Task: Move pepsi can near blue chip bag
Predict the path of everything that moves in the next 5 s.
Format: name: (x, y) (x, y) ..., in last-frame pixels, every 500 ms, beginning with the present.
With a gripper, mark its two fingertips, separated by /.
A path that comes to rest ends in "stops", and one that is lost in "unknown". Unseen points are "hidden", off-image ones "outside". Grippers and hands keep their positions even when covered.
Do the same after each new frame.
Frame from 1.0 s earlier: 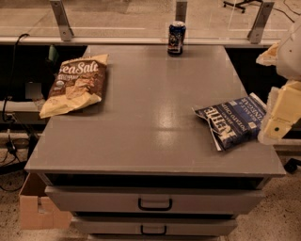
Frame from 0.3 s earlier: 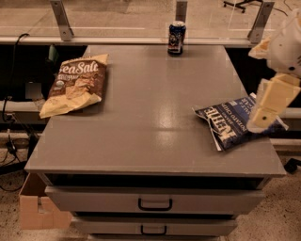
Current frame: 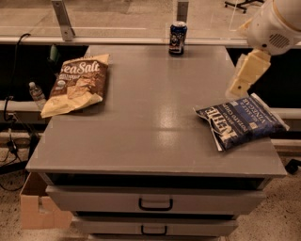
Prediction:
robot gripper with yellow fingers: (232, 96)/(239, 30) (222, 75)/(232, 13) (214, 68)/(231, 9) (196, 56)/(223, 10) (181, 43)/(213, 15) (169, 41)/(196, 21) (159, 41)/(183, 24) (155, 42)/(179, 28) (154, 43)/(178, 30) (160, 43)/(179, 32) (169, 40)/(179, 32)

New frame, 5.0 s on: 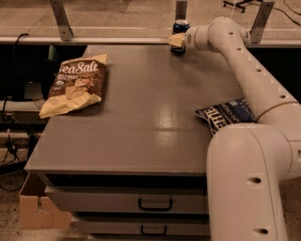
blue Pepsi can: (180, 37) (179, 32) (179, 27) (180, 33) (183, 43) (189, 57) (195, 68) (204, 75) (212, 83) (216, 84) (217, 84)
robot gripper with yellow fingers: (169, 40)/(179, 32) (169, 37)/(177, 28) (168, 33)/(175, 24) (169, 41)/(176, 30) (172, 51)/(177, 39) (178, 66)/(183, 52) (183, 77)/(188, 63) (192, 84)/(197, 70) (200, 92)/(206, 77) (204, 94)/(210, 78) (214, 100)/(228, 74)

